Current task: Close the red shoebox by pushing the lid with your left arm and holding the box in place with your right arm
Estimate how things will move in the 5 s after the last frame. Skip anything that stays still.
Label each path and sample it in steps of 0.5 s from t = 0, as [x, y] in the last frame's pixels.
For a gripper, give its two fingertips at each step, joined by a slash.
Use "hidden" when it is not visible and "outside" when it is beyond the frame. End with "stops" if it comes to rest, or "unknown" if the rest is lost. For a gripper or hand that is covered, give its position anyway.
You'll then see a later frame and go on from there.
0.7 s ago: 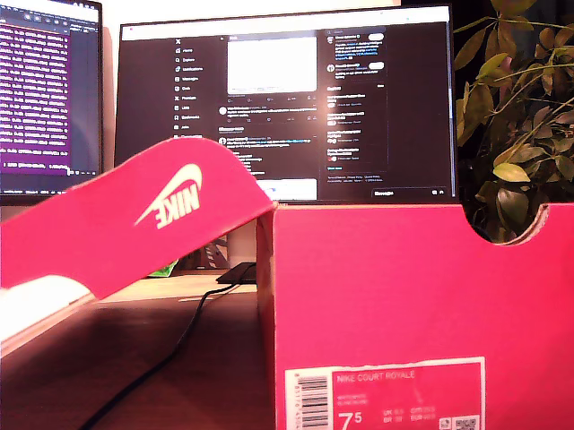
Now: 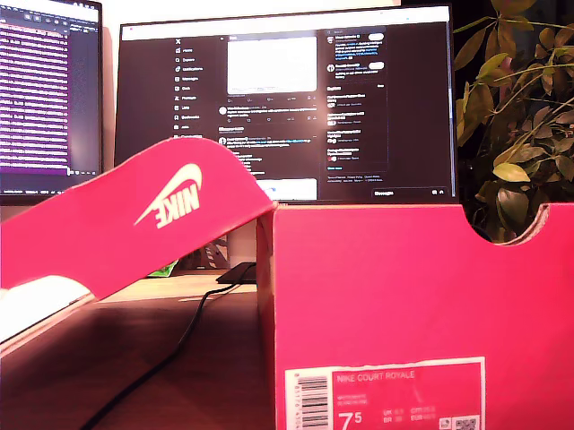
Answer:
red Nike shoebox: [348, 296] [348, 295] [348, 294] [348, 294] [348, 294] [355, 291] [345, 279] [335, 267] [321, 270] [317, 278] [329, 288]
right gripper: outside outside outside outside outside outside outside [511, 303]/[517, 308] [479, 298]/[484, 304] [457, 288]/[463, 294] [504, 264]/[509, 269]

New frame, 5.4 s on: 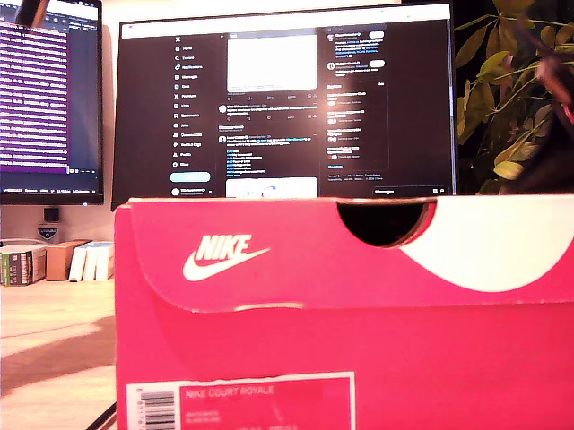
left gripper: outside [159, 83]/[156, 77] [152, 87]/[150, 80] [133, 86]/[131, 79] [39, 56]/[37, 51] outside outside outside outside outside outside
right gripper: [493, 201]/[499, 206] [458, 196]/[463, 200] [451, 193]/[456, 197] [456, 181]/[460, 185] [517, 112]/[520, 116] outside outside outside outside outside outside

